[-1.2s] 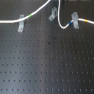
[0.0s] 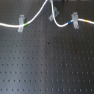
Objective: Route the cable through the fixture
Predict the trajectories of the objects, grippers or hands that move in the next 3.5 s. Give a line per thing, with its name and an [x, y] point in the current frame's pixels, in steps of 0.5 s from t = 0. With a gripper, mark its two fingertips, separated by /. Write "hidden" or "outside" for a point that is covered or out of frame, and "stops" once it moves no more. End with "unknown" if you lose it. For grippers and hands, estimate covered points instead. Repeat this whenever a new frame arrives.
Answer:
robot gripper: [50, 2]/[51, 1] [50, 3]/[51, 2] [50, 4]/[51, 3] [53, 4]/[54, 3] [55, 4]/[56, 3] [53, 4]/[54, 3] [51, 5]/[52, 4] [48, 5]/[49, 4]

